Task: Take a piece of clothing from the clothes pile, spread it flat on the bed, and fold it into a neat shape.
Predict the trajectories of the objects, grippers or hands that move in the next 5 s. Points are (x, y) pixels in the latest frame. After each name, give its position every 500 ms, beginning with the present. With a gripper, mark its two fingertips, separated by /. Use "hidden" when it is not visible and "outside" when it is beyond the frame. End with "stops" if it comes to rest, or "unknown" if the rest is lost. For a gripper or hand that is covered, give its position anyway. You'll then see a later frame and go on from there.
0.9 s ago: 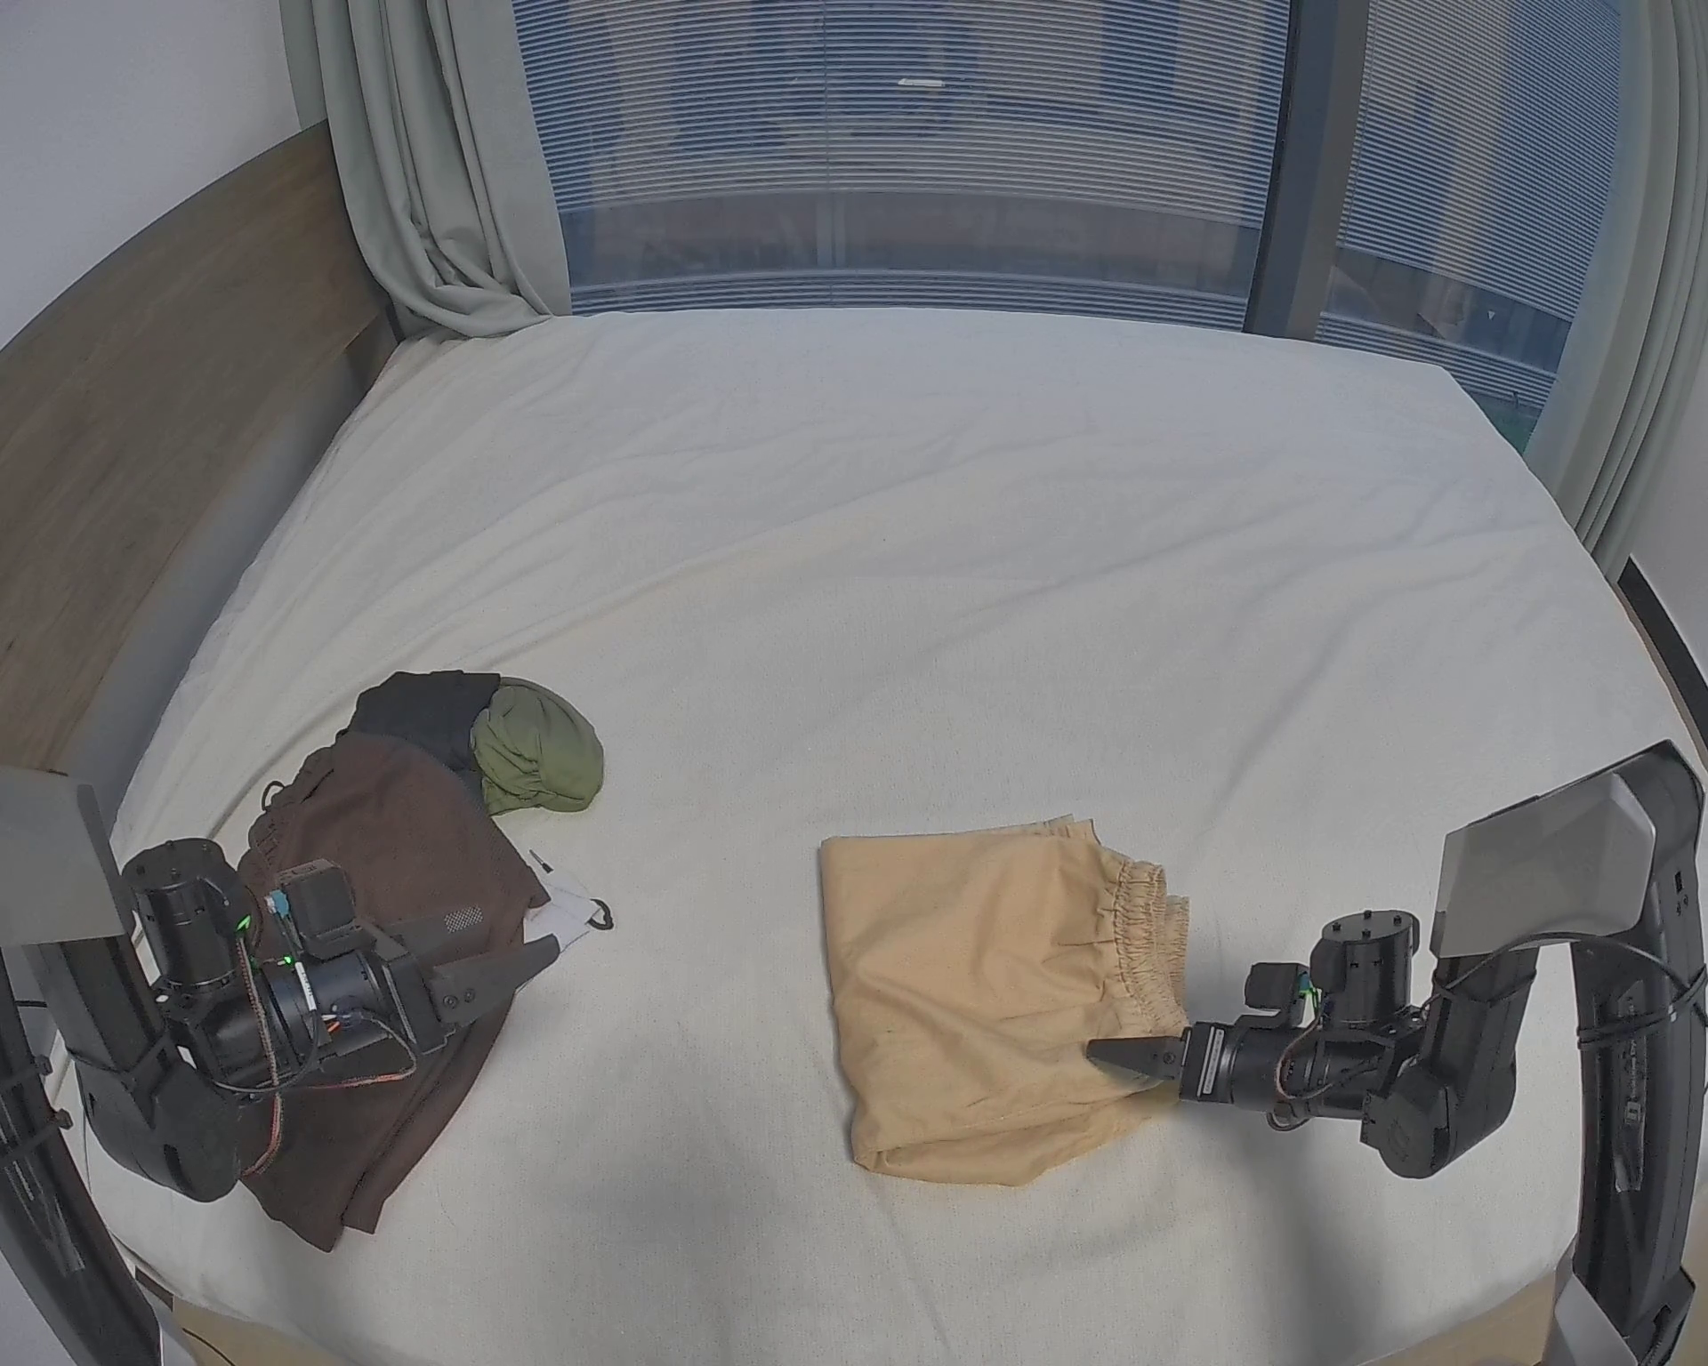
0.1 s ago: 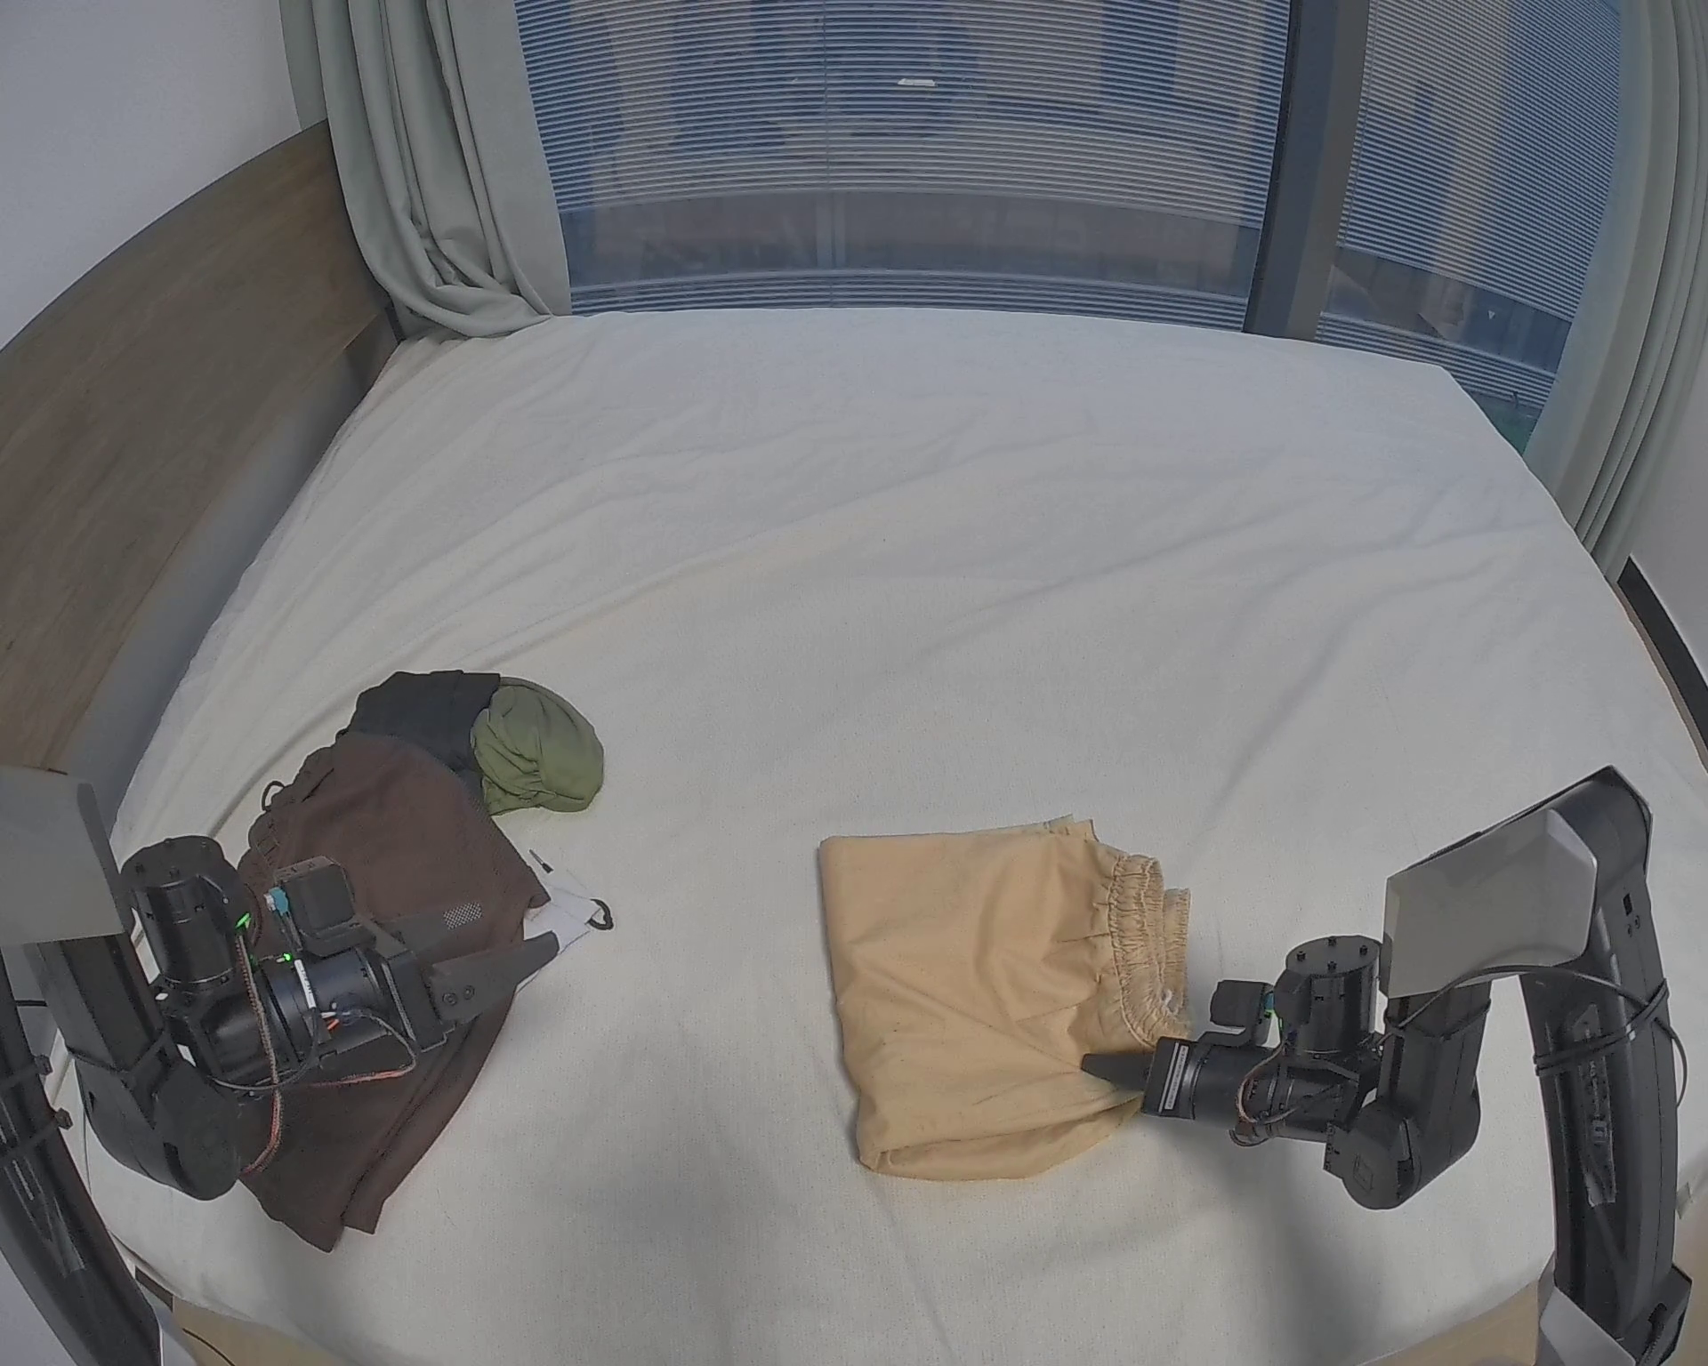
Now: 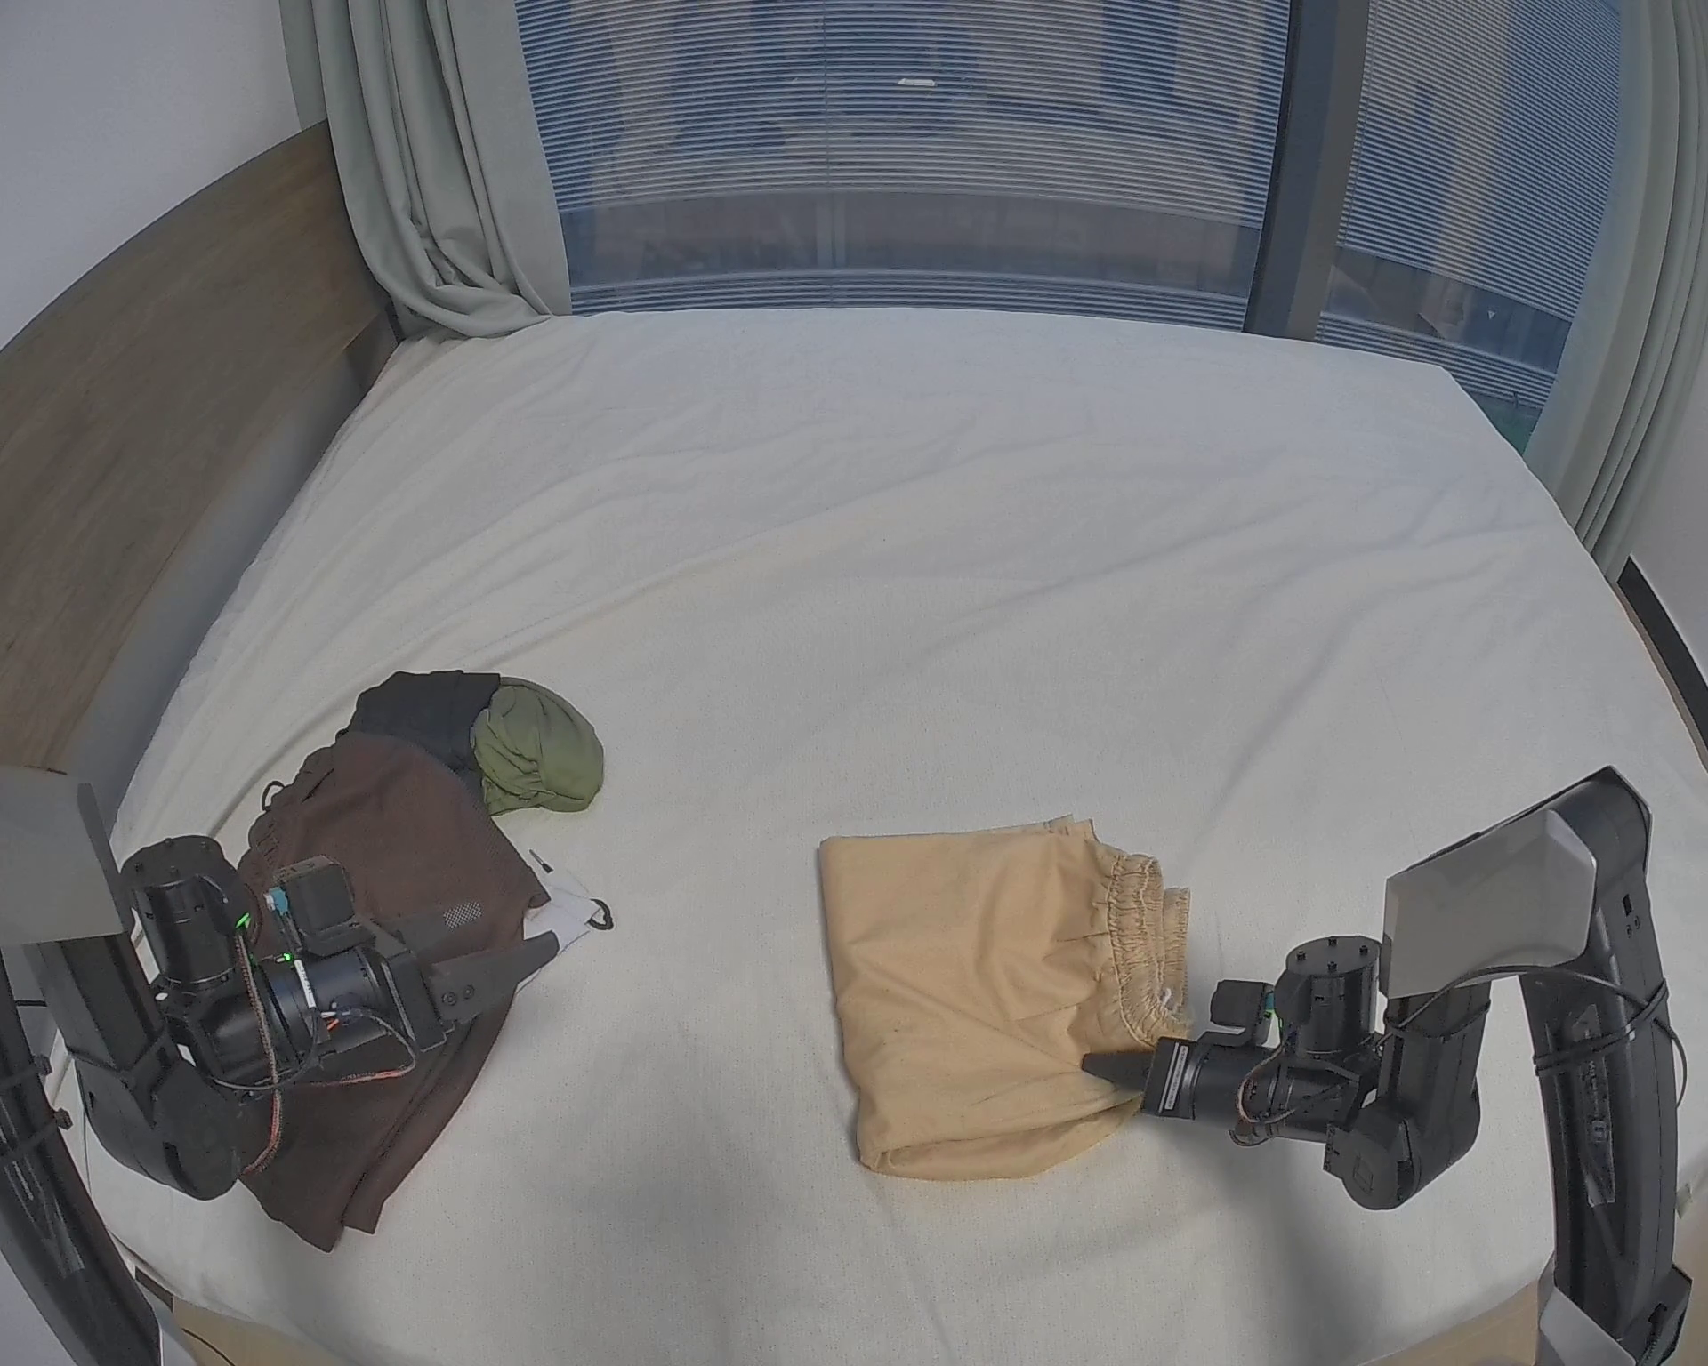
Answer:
folded tan shorts: (993, 990) (993, 959) (989, 915) (972, 820) (955, 726) (945, 750) (942, 664) (940, 753) (948, 815) (962, 832) (963, 836)
robot's right gripper: (1089, 1055)/(1098, 1056) (1079, 1026)/(1088, 1026) (1056, 901)/(1065, 902) (1022, 757)/(1031, 760) (1003, 634)/(1011, 639) (985, 665)/(994, 670) (980, 575)/(989, 580) (979, 669)/(988, 673) (1022, 851)/(1031, 853) (1002, 892)/(1071, 908) (1002, 960)/(1083, 967)

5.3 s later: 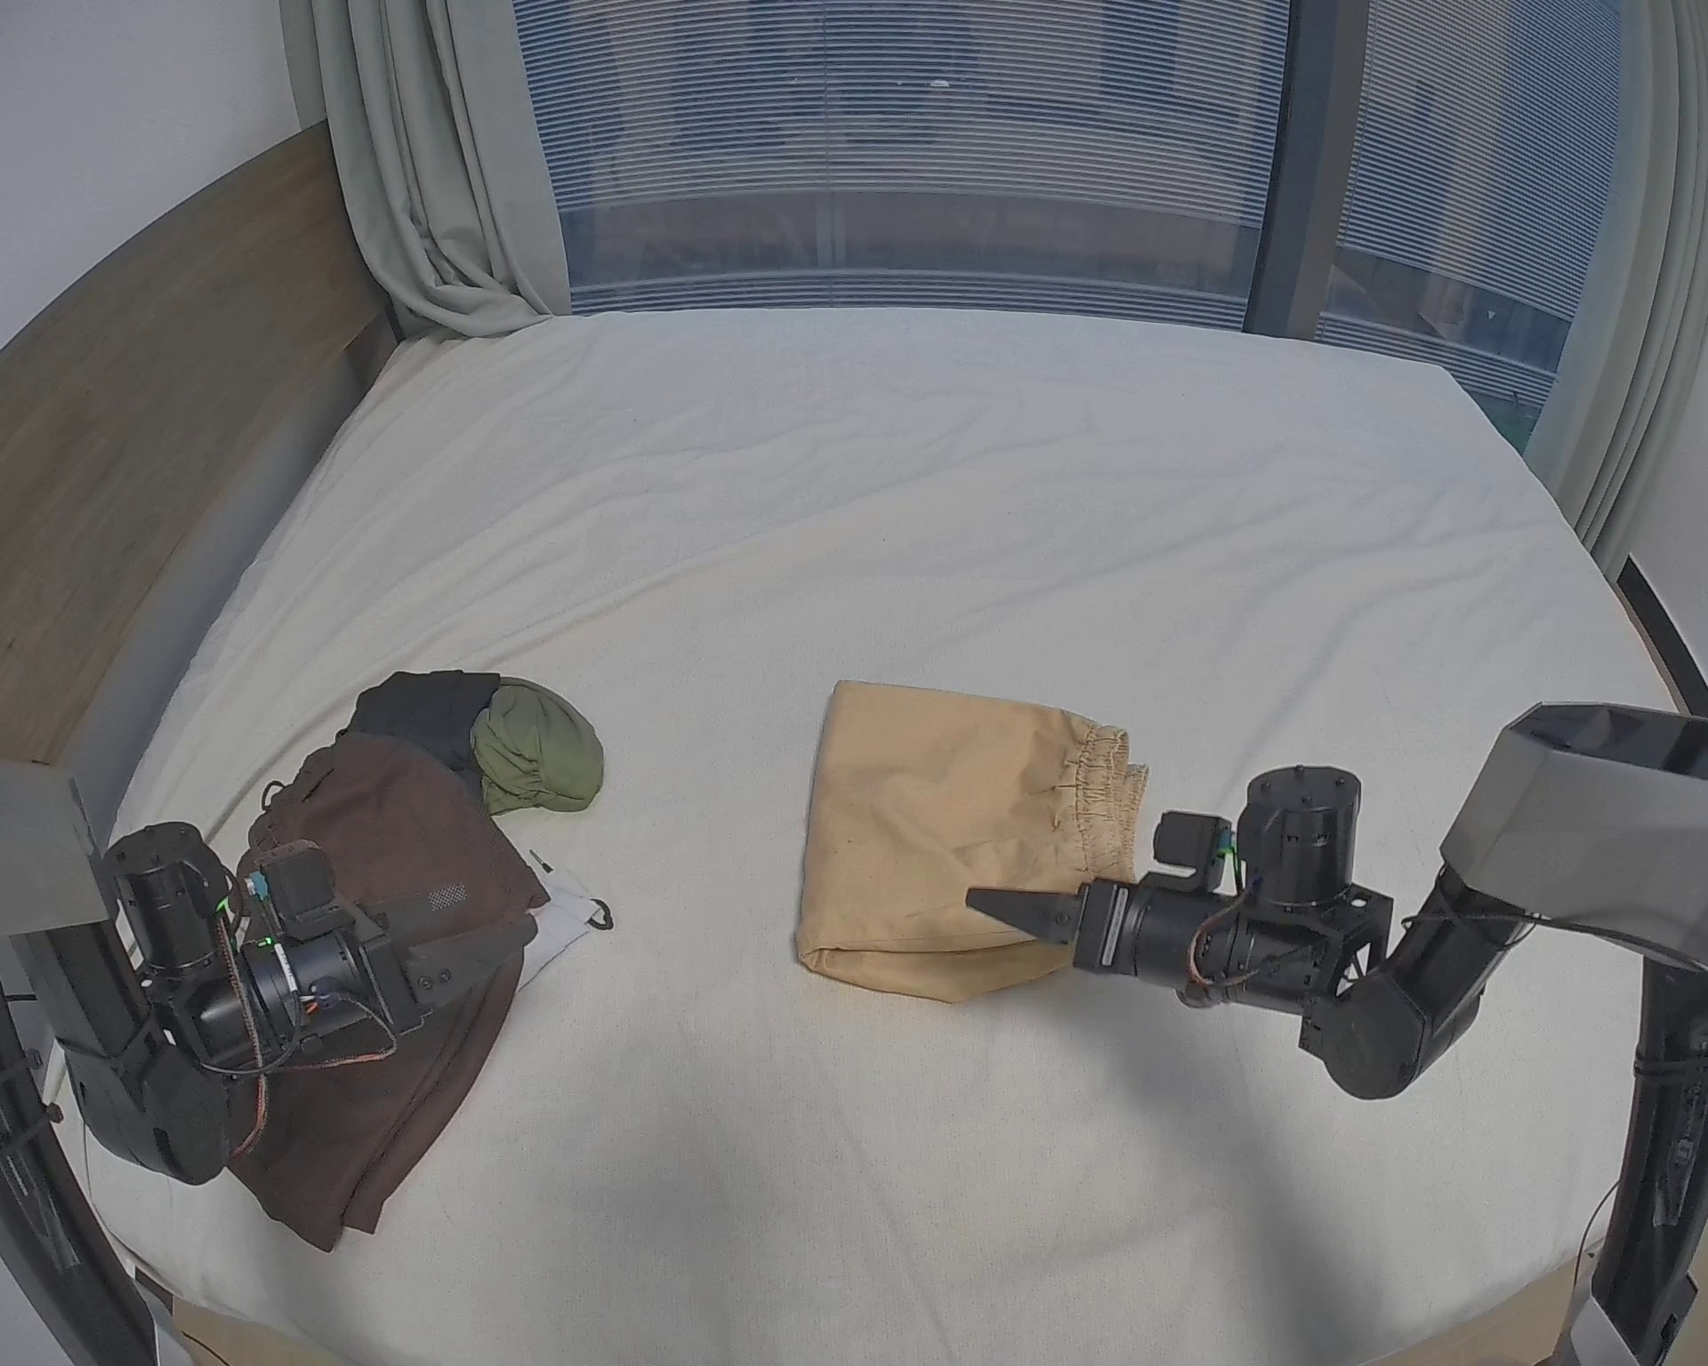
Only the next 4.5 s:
robot's left gripper: (461, 886)/(526, 922) (459, 876)/(522, 913) (458, 864)/(509, 903) (521, 891)/(552, 986) (402, 901)/(415, 1096) (271, 1130)/(292, 1356) (174, 1208)/outside (176, 1192)/(290, 1347) (73, 1137)/(187, 1204) (80, 1143)/(202, 1217)
robot's right gripper: (974, 880)/(1055, 892) (985, 832)/(1061, 854) (1011, 844)/(1085, 866) (1200, 754)/(1277, 754) (1488, 728)/(1538, 701) (1609, 928)/(1639, 848) (1608, 1150)/(1661, 1047) (1646, 1095)/outside (1646, 1103)/outside (1620, 1129)/(1706, 1075)

